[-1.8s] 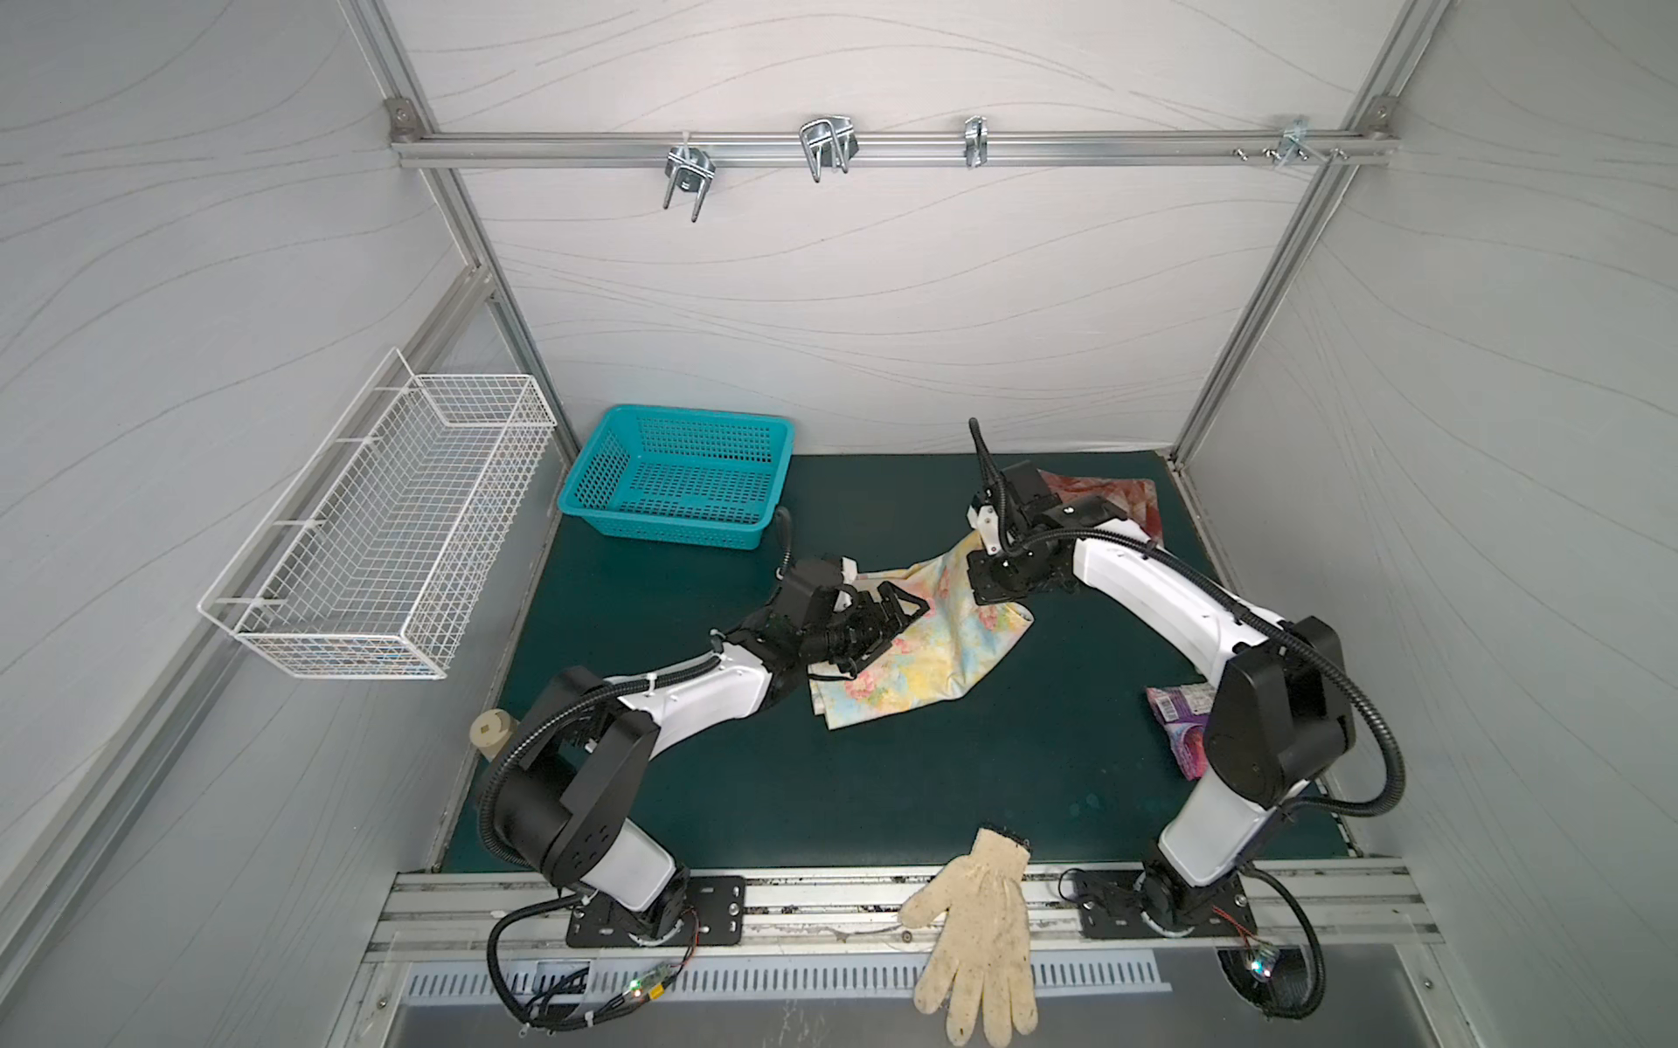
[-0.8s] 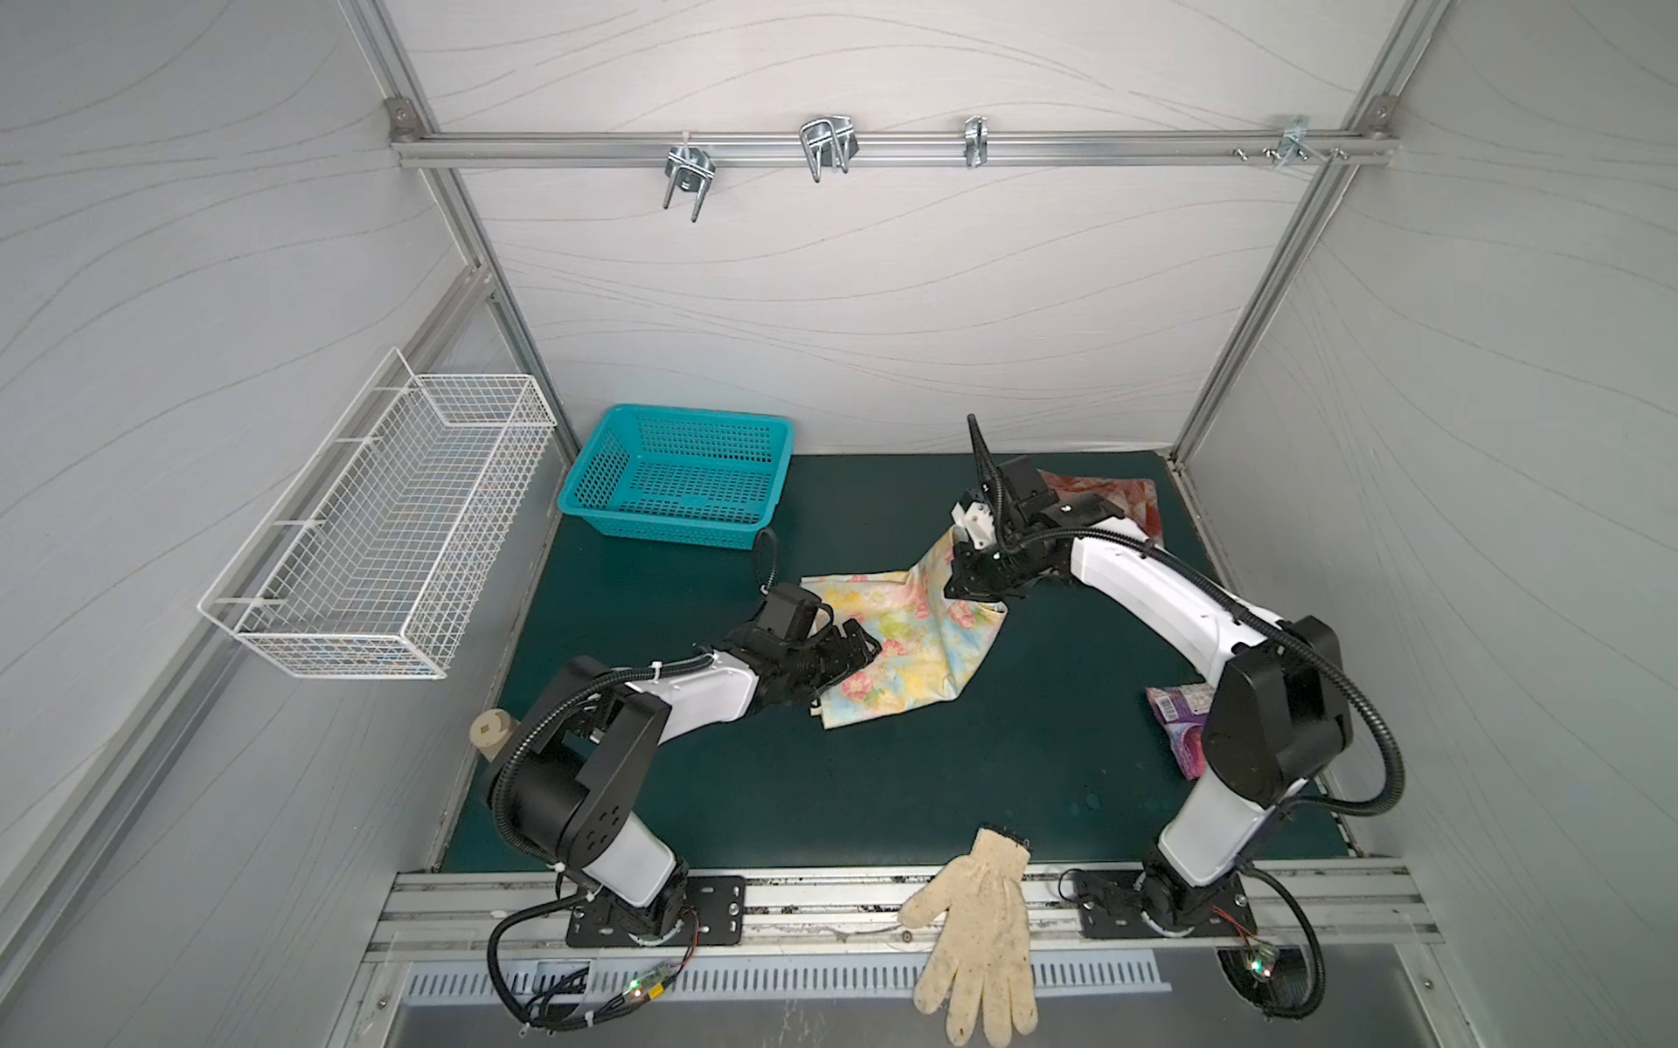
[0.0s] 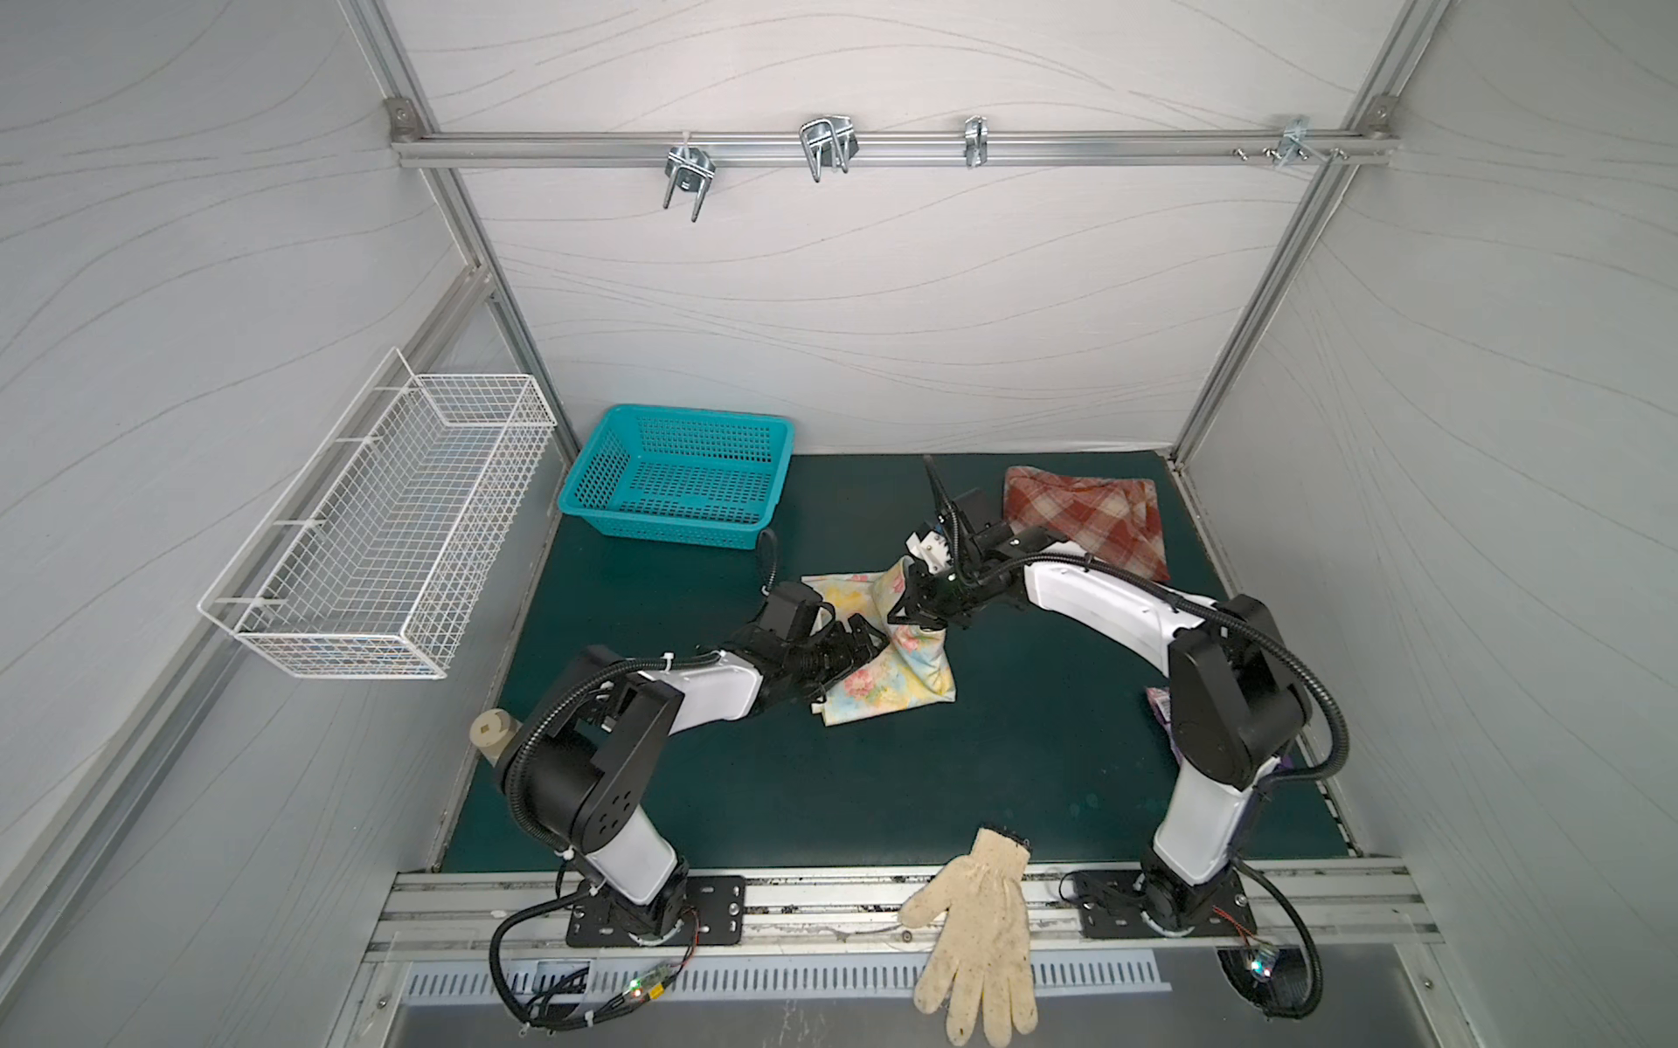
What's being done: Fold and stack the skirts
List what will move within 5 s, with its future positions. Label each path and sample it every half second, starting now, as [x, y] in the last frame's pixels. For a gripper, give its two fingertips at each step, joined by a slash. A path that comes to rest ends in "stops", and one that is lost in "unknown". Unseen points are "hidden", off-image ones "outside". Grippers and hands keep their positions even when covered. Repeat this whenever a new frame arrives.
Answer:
robot's left gripper: [847, 669]/[888, 642] [842, 675]/[883, 647] [840, 676]/[882, 649] [837, 679]/[880, 652] [829, 685]/[873, 658] [808, 670]/[853, 643] [811, 677]/[856, 650] [808, 672]/[853, 644] [804, 663]/[848, 633] [843, 677]/[888, 649] [857, 684]/[899, 652]
robot's right gripper: [889, 618]/[890, 619] [870, 628]/[872, 630] [854, 625]/[866, 638] [836, 599]/[859, 638] [824, 567]/[846, 605] [833, 581]/[862, 612] [847, 634]/[879, 664] [827, 658]/[853, 689] [818, 639]/[843, 667] [857, 528]/[893, 543] [863, 562]/[899, 580]

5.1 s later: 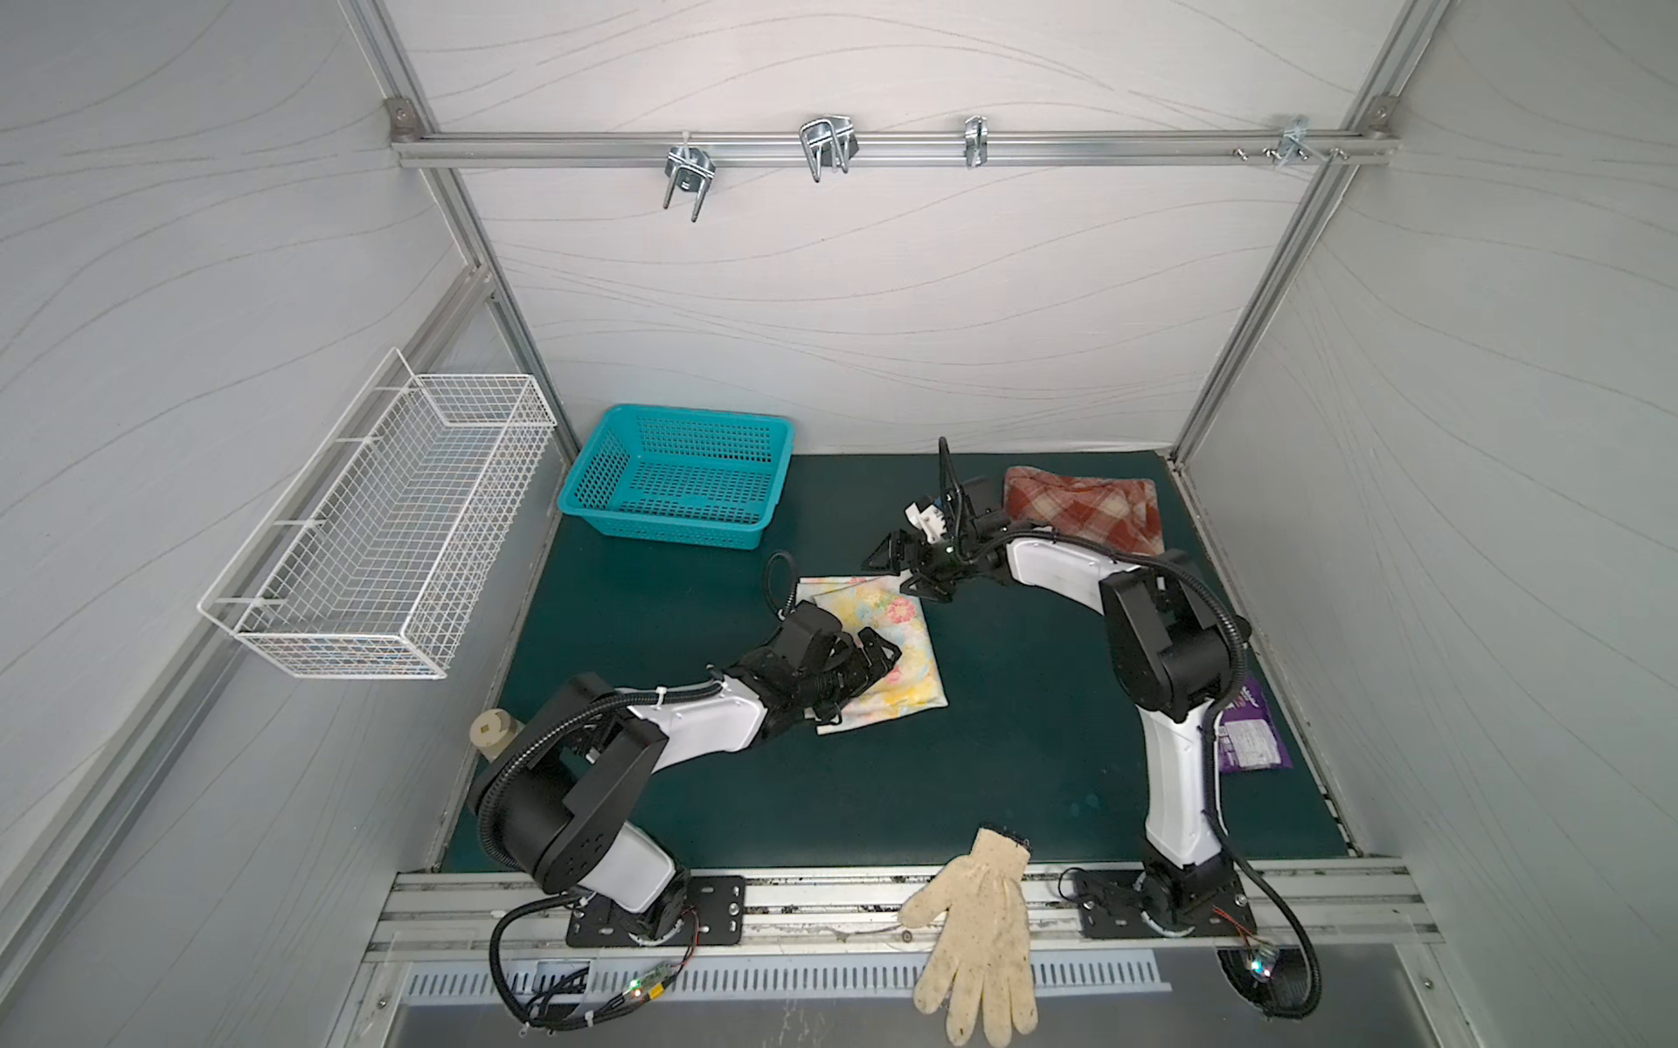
robot's left gripper: [858, 685]/[900, 653] [823, 673]/[866, 639] [816, 620]/[861, 592] [807, 609]/[857, 585] [805, 645]/[846, 612] [797, 653]/[832, 616] [794, 663]/[829, 627] [793, 661]/[828, 626] [796, 687]/[830, 652] [791, 678]/[828, 643] [795, 638]/[832, 602]
robot's right gripper: [864, 567]/[899, 585] [878, 595]/[909, 617] [859, 632]/[891, 653] [844, 638]/[882, 652] [873, 560]/[910, 575] [851, 572]/[882, 592] [853, 577]/[885, 598] [859, 576]/[891, 597] [858, 577]/[891, 596] [846, 578]/[881, 588] [857, 634]/[892, 648]

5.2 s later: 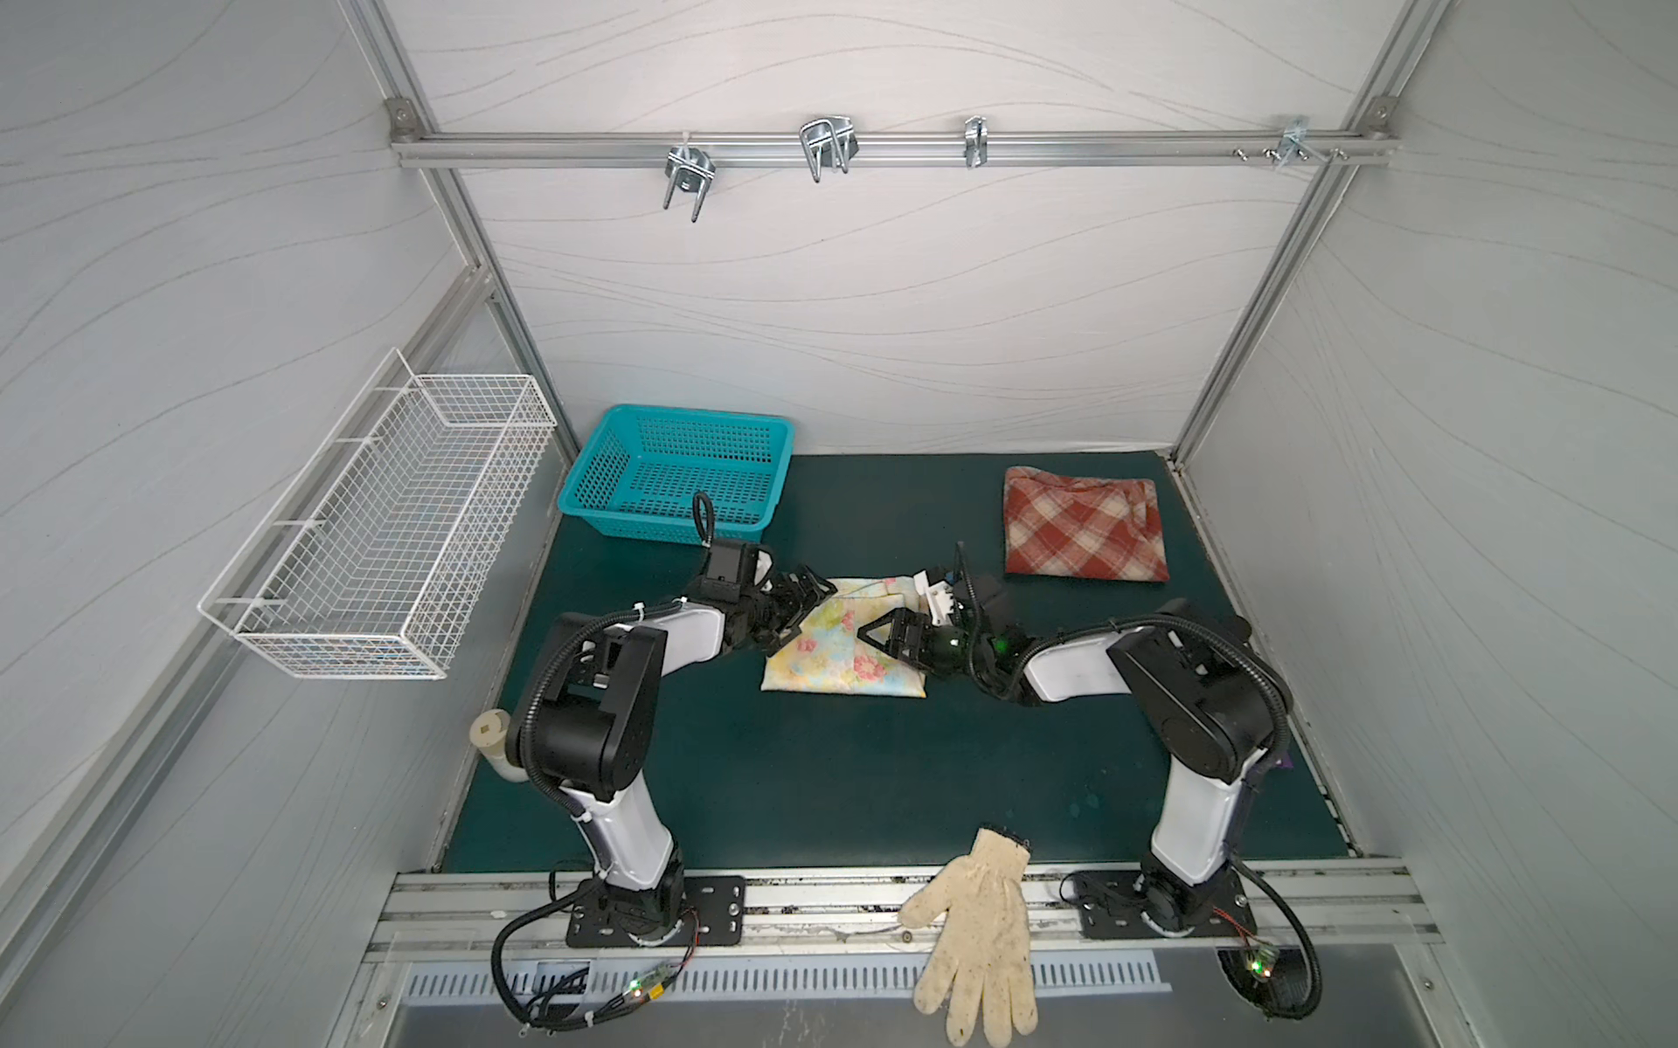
pastel floral skirt: [849, 639] [847, 639] [847, 637] [847, 634] [850, 630] [865, 614] [927, 550] [989, 487] [1032, 491] [1063, 510] [1067, 521]
robot's left gripper: [798, 626]/[832, 590] [798, 619]/[830, 583] [759, 609]/[801, 579] [740, 666]/[787, 635] [740, 675]/[787, 643] [747, 667]/[792, 636] [760, 662]/[802, 630] [771, 653]/[810, 621] stops
robot's right gripper: [860, 635]/[892, 650] [868, 619]/[912, 625] [893, 649]/[946, 645] [883, 636]/[930, 634] [891, 632]/[903, 632] [912, 593]/[913, 593] [972, 532]/[973, 532] [1011, 451]/[1012, 450] [1108, 481]/[1109, 481] [1123, 508]/[1123, 508] [1097, 519]/[1153, 532]

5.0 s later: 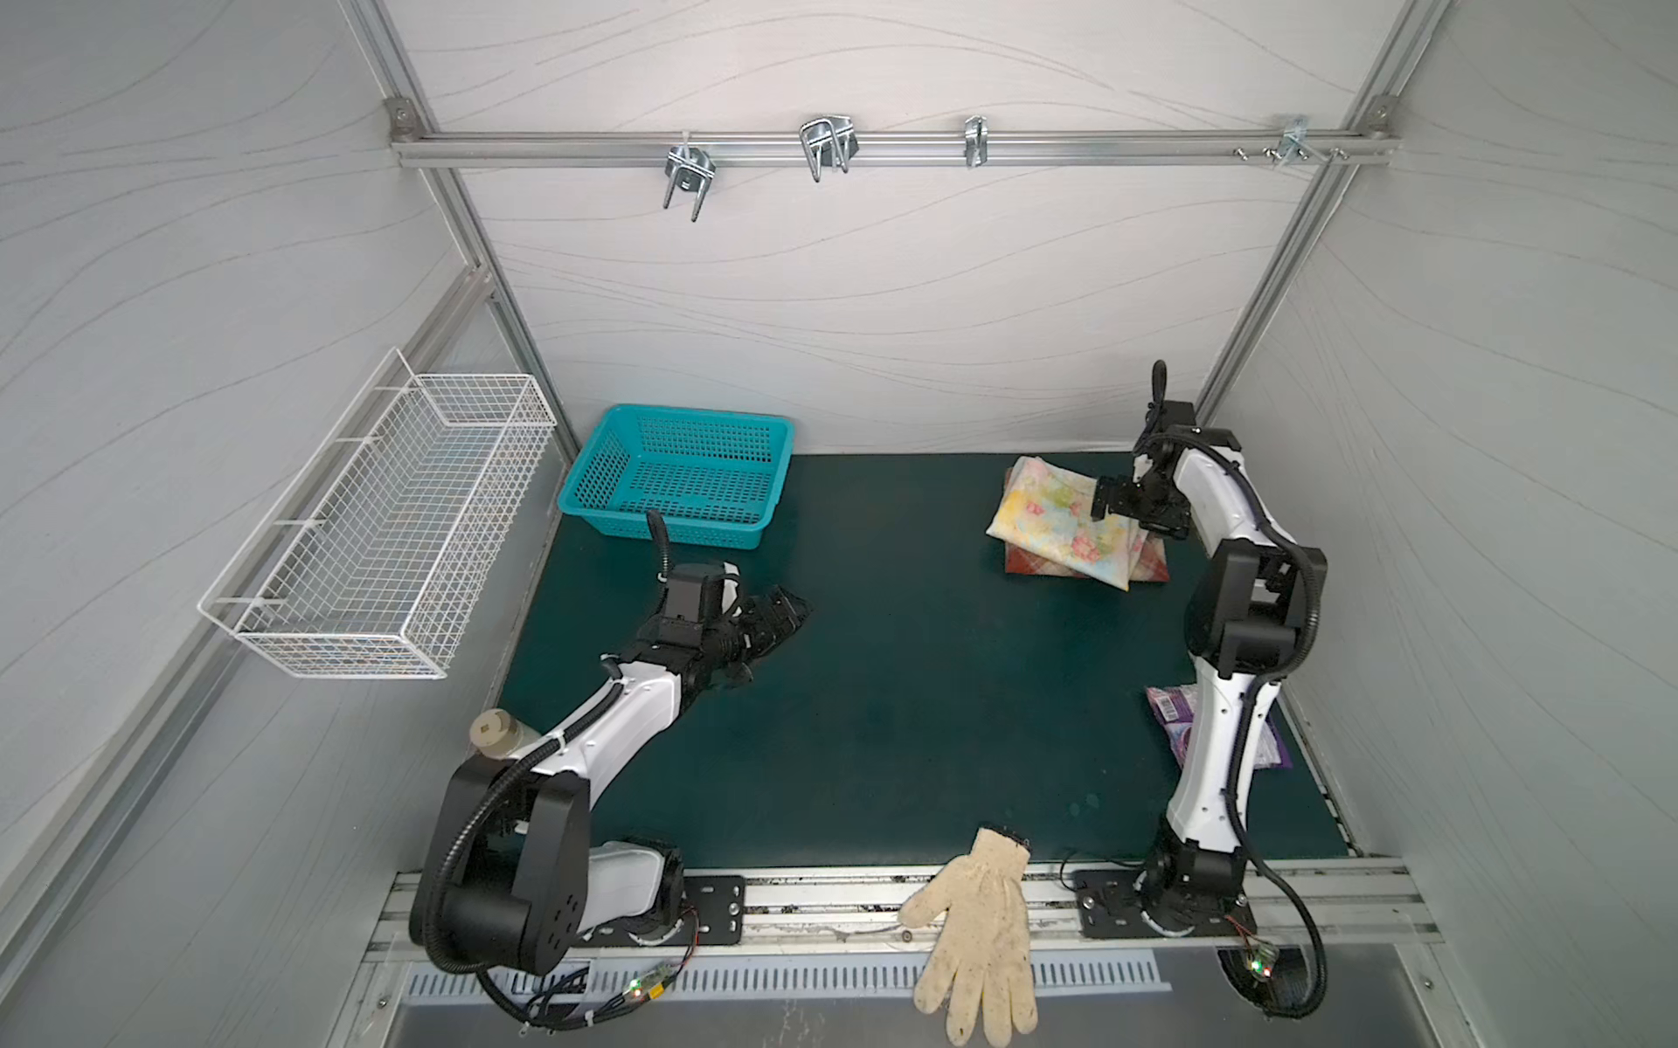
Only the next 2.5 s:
robot's left gripper: [769, 641]/[809, 608] [717, 612]/[772, 583] [649, 636]/[713, 619] [633, 624]/[694, 609] [635, 611]/[696, 596] [641, 607]/[702, 594]
robot's right gripper: [1097, 519]/[1153, 532] [1039, 488]/[1099, 498] [1045, 571]/[1109, 572] [1069, 580]/[1133, 584] [1058, 602]/[1118, 602] [1054, 598]/[1111, 596]

